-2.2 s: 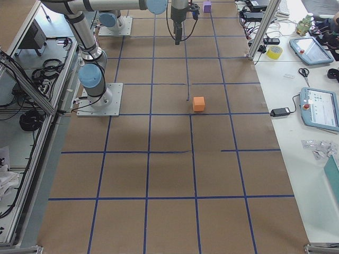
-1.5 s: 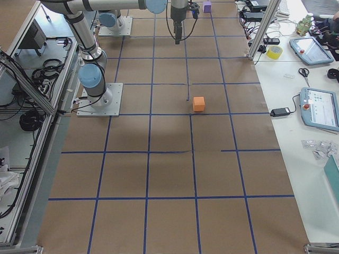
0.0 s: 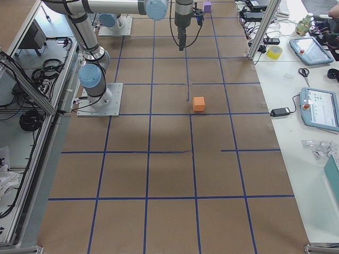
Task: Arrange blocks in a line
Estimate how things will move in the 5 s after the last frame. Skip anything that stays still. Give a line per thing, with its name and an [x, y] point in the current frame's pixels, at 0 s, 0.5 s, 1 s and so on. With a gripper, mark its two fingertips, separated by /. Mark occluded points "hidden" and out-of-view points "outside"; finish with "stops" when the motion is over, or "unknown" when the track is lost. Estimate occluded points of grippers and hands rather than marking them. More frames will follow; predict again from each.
orange block: [199, 104] [199, 104] [199, 104] [199, 104] [199, 104] [199, 104] [199, 104] [199, 104] [200, 103] [201, 93] [201, 73]
robot's right gripper: [180, 40]/[181, 51] [188, 53]/[187, 65] [196, 67]/[198, 79] [201, 81]/[204, 92] [198, 93]/[201, 104] [198, 97]/[201, 108] [198, 96]/[201, 108] [198, 98]/[200, 110] [198, 101]/[200, 110] [200, 97]/[201, 105] [202, 74]/[202, 81]

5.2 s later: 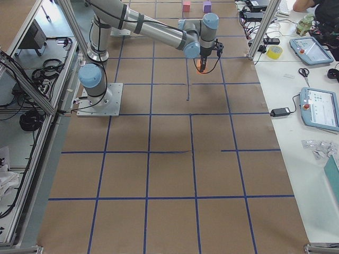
orange block: [202, 65] [203, 58] [204, 50] [204, 48] [204, 49] stops
robot's right gripper: [202, 65]/[201, 71] [201, 49]/[201, 55] [203, 45]/[203, 51] [205, 47]/[206, 53] [204, 48]/[205, 53] [204, 49]/[204, 54] [204, 47]/[204, 55] [204, 40]/[204, 49] [202, 29]/[202, 38] [196, 27]/[197, 38] [183, 39]/[183, 49]

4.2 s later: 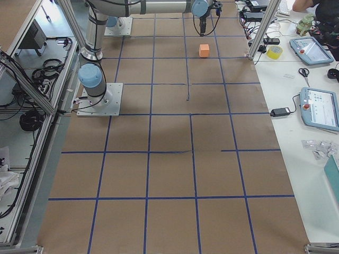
orange block: [204, 51] [204, 51] [204, 51] [204, 51] [204, 51] [204, 51] [204, 51] [204, 50] [205, 42] [206, 35] hidden
robot's left gripper: outside outside outside outside/[198, 3] [208, 12]/[210, 18] [210, 29]/[214, 36] [208, 41]/[212, 48] [204, 48]/[208, 55] [204, 50]/[206, 54] [205, 29]/[207, 33] [199, 2]/[200, 6]
robot's right gripper: [200, 26]/[200, 35] [189, 32]/[190, 43] [182, 42]/[183, 52] [184, 39]/[185, 50] [180, 36]/[180, 46] stops

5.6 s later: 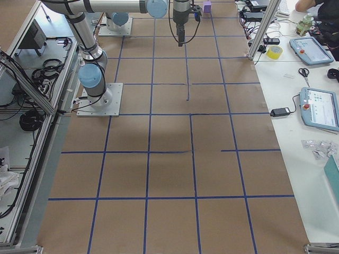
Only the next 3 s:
robot's left gripper: outside outside/[195, 0] [196, 2]/[196, 5] [197, 5]/[197, 8] [196, 7]/[197, 10] [195, 1]/[196, 6] outside

